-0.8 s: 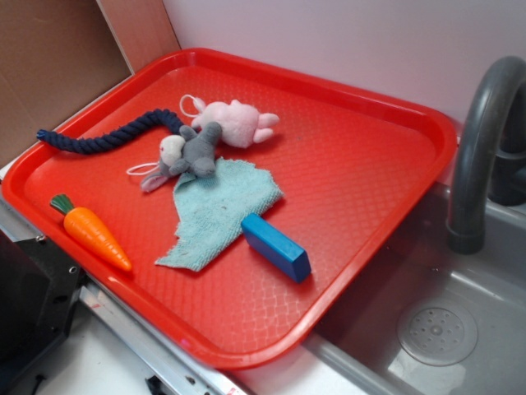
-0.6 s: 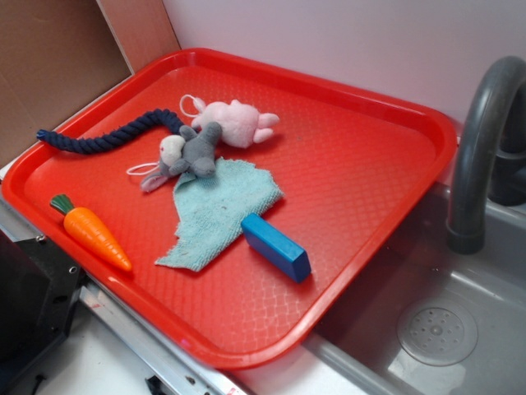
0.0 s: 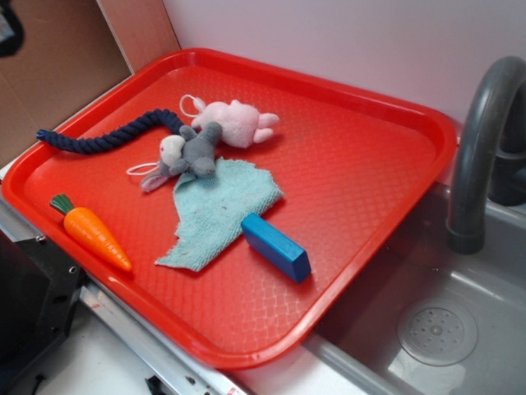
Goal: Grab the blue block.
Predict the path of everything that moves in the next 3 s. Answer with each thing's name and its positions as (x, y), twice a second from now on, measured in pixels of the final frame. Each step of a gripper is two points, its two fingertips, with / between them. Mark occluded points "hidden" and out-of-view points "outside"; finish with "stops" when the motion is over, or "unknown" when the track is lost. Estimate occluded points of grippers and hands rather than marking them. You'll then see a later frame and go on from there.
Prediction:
blue rectangular block: (275, 248) (275, 248) (275, 248) (275, 248) (275, 248) (279, 235) (281, 228)
robot's right gripper: (8, 2)/(26, 35) (156, 38)/(132, 94) (254, 114)/(204, 164) (288, 200)/(239, 249) (289, 223)/(246, 274) (285, 242)/(263, 271) (251, 174)/(242, 201)

